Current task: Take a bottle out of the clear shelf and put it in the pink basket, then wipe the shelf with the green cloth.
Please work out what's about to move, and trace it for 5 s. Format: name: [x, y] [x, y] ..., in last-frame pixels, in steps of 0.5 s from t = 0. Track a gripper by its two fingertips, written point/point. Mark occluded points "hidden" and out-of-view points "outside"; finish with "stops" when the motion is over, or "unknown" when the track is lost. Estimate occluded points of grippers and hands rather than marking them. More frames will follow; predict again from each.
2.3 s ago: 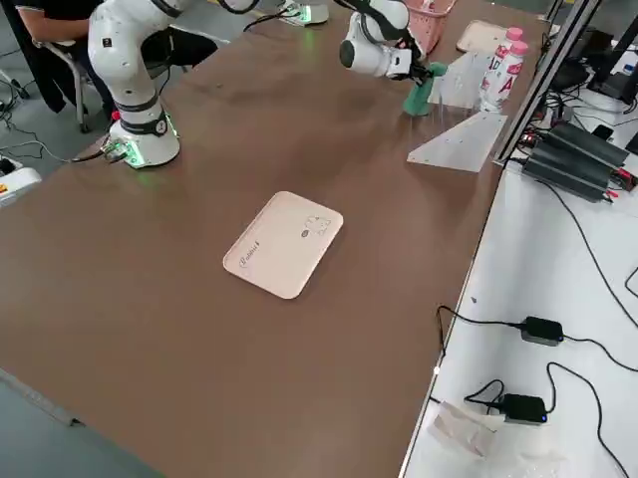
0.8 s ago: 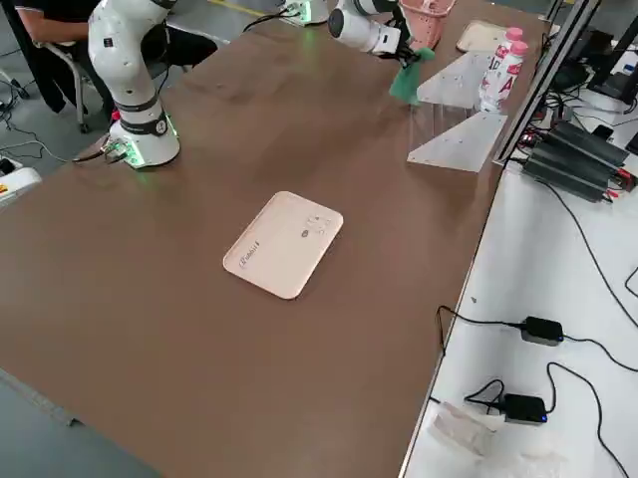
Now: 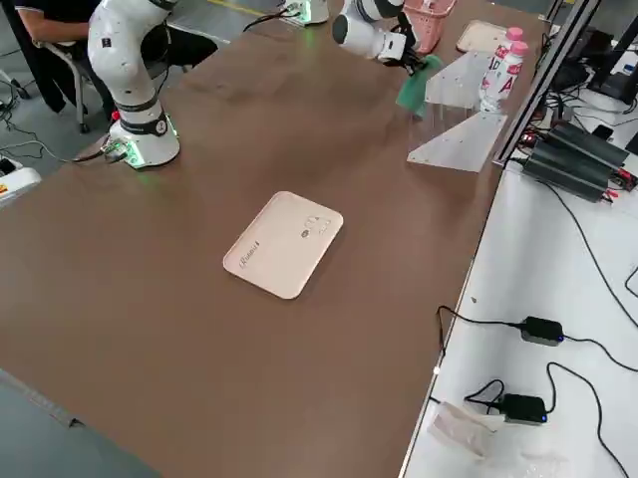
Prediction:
green cloth: [417, 88] [417, 98] [417, 108] [418, 117] [416, 104] [416, 96] [421, 107] [420, 103] [416, 89] [412, 76] [393, 88]
robot's right gripper: [424, 66]/[423, 64] [423, 60]/[423, 59] [430, 70]/[429, 69] [425, 105]/[424, 104] [423, 99]/[422, 98] [423, 72]/[422, 71] [431, 79]/[430, 78] [437, 95]/[436, 93] [432, 59]/[432, 58] [424, 51]/[424, 49] [427, 78]/[426, 77]

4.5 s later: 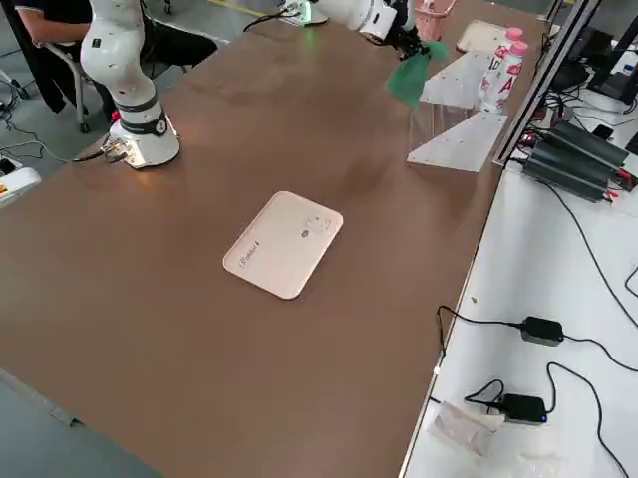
green cloth: [412, 76] [393, 88] [374, 100] [354, 116] [332, 135] [309, 155] [288, 185] [267, 217] [250, 244] [252, 249] [253, 254]
robot's right gripper: [424, 51]/[424, 49] [427, 78]/[426, 77] [407, 77]/[406, 76] [365, 103]/[365, 101] [330, 119]/[330, 116] [319, 134]/[320, 131] [293, 159]/[293, 156] [270, 190]/[270, 188] [254, 233]/[254, 230] [254, 257]/[254, 243] [255, 269]/[253, 241]

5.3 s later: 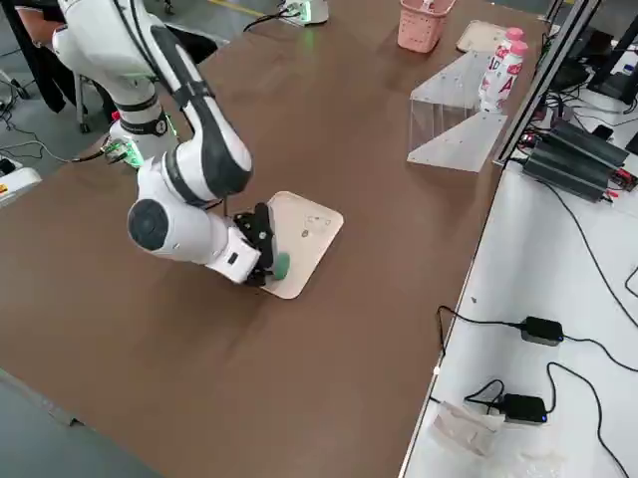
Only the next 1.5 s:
robot's right gripper: [270, 271]/[266, 234] [339, 223]/[341, 188] [355, 119]/[360, 96] [342, 65]/[364, 45]

